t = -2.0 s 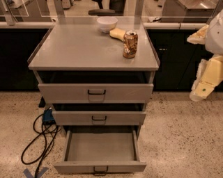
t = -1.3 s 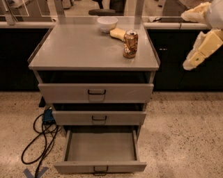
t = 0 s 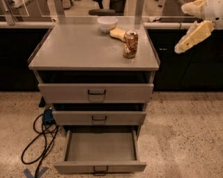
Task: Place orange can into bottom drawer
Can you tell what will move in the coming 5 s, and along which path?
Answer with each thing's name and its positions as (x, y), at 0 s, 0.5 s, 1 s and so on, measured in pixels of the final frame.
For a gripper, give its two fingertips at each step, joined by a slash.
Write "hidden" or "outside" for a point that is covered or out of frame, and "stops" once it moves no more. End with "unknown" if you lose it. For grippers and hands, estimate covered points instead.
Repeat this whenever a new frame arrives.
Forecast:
robot gripper with yellow fingers: (177, 50)/(182, 8) (163, 40)/(165, 3) (154, 32)/(157, 0) (148, 31)/(155, 1) (142, 38)/(150, 13) (136, 44)/(144, 24) (133, 47)/(144, 25) (126, 49)/(135, 30) (122, 48)/(130, 33) (121, 47)/(128, 34) (122, 45)/(127, 35)

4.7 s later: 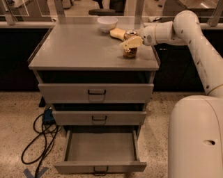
orange can: (131, 44) (131, 43) (132, 42) (147, 44) (170, 58) (171, 61) (171, 60) (167, 58) (166, 57) (169, 67) (167, 96)
robot gripper with yellow fingers: (121, 46)/(127, 35) (123, 45)/(127, 35) (124, 43)/(128, 36) (140, 44)/(143, 37) (162, 58)/(166, 50) (163, 61)/(167, 53) (162, 62)/(167, 51) (155, 64)/(161, 47) (152, 65)/(159, 45) (154, 75)/(162, 56) (155, 103)/(162, 87)

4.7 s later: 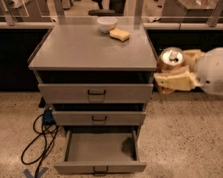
orange can: (170, 70) (165, 109) (163, 125) (162, 129) (152, 136) (138, 143) (131, 151) (129, 144) (118, 132) (115, 135) (114, 135)
robot gripper with yellow fingers: (155, 78)/(163, 59) (155, 116)/(161, 100) (154, 132)/(160, 116) (153, 135)/(159, 120) (143, 140)/(150, 127) (130, 146)/(136, 136) (123, 153)/(129, 143) (121, 145)/(128, 137) (110, 133)/(119, 126) (107, 136)/(117, 128) (107, 136)/(116, 129)

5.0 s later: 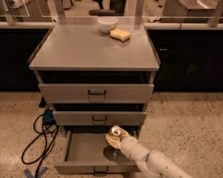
orange can: (114, 135) (106, 150) (103, 155) (105, 154) (107, 150) (108, 146) (109, 143) (110, 140) (109, 138) stops
robot gripper with yellow fingers: (107, 136)/(116, 129) (99, 151)/(108, 143) (97, 156)/(106, 148) (98, 155)/(108, 147) (100, 151)/(110, 144) (102, 147)/(112, 140) (102, 144)/(112, 138) (103, 141)/(113, 135) (103, 139)/(113, 133) (104, 140)/(113, 133) (103, 140)/(111, 133)

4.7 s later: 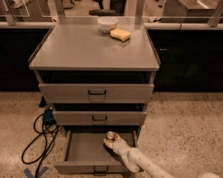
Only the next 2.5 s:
orange can: (110, 138) (107, 138) (106, 139) stops
robot gripper with yellow fingers: (104, 140)/(113, 133) (102, 140)/(110, 133) (101, 141)/(109, 134) stops

